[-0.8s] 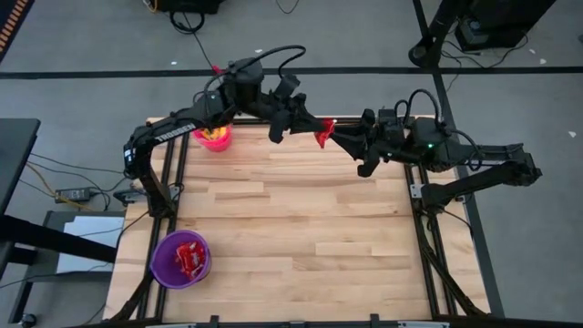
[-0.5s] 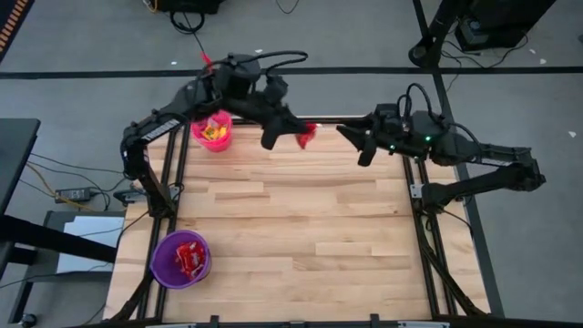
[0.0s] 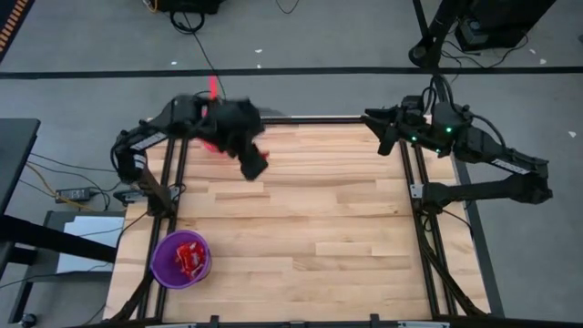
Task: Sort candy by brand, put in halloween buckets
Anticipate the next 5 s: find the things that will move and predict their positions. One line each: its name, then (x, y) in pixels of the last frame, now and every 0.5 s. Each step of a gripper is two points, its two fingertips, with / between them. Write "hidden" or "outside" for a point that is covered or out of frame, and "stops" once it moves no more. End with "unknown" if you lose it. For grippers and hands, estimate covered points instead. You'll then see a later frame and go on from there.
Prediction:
red candy packet: (261, 155) (232, 220) (194, 255) (180, 264) (181, 269) (183, 273) stops
robot's left gripper: (260, 153)/(260, 153) (240, 208)/(240, 208) (208, 239)/(208, 239) (181, 251)/(181, 251) (179, 252)/(185, 253) (214, 183)/(223, 186) (230, 124)/(238, 130) (264, 102)/(268, 111) (263, 117)/(265, 127) (235, 133)/(237, 141) (236, 146)/(237, 150)
robot's right gripper: (361, 117)/(365, 111) (355, 131)/(357, 123) (355, 135)/(356, 128) (356, 135)/(356, 128) (356, 135)/(356, 128) (359, 127)/(360, 119) (378, 137)/(374, 128) (384, 123)/(379, 113) (376, 117)/(373, 107) (405, 131)/(404, 121) (419, 146)/(420, 138)

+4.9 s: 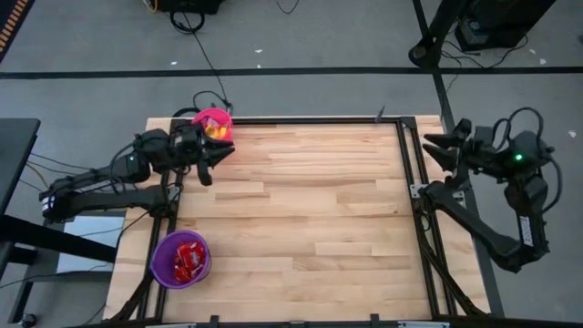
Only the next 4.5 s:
robot's left gripper: (234, 143)/(235, 148) (242, 155)/(242, 156) (245, 172)/(245, 173) (239, 180)/(239, 180) (237, 183)/(237, 183) (232, 186)/(232, 186) (228, 190)/(228, 190) (228, 190)/(228, 190) (227, 184)/(227, 184) (227, 183)/(227, 183)
robot's right gripper: (421, 143)/(423, 134) (403, 148)/(404, 141) (386, 155)/(386, 152) (380, 154)/(380, 154) (372, 161)/(372, 161) (372, 160)/(372, 160) (370, 163)/(370, 162) (368, 161)/(368, 161) (365, 171)/(365, 171) (365, 176)/(364, 175)

